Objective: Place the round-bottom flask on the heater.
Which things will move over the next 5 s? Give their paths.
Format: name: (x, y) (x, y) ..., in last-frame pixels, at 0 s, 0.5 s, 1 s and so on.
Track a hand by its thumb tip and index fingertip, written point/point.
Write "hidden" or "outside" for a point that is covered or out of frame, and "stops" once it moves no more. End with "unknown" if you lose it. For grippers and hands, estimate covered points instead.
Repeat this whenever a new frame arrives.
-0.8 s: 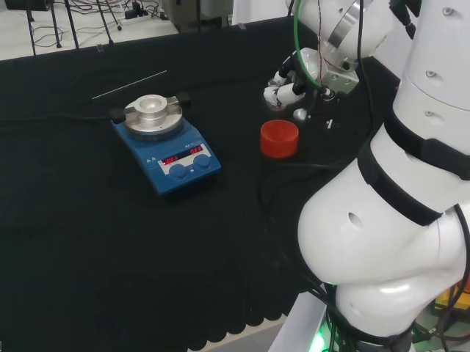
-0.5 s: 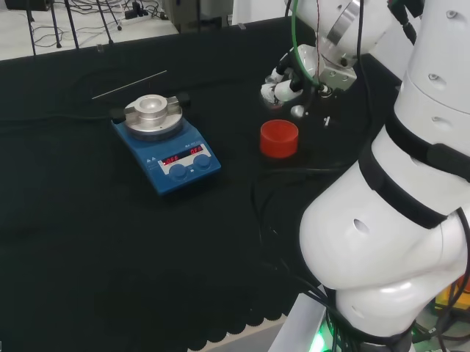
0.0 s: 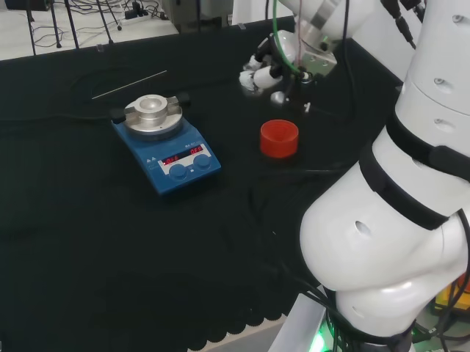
small glass round-bottom flask: (251, 84) (199, 92) (181, 83) (174, 79) (169, 77) (163, 81) (156, 85) (150, 89) (148, 94) stops
white robot hand: (246, 79)/(248, 68) (194, 87)/(196, 75) (176, 77)/(178, 66) (168, 74)/(170, 62) (163, 71)/(166, 60) (156, 74)/(159, 63) (150, 79)/(152, 67) (143, 83)/(145, 72) (141, 88)/(142, 77) (142, 93)/(144, 81) (145, 93)/(148, 77)

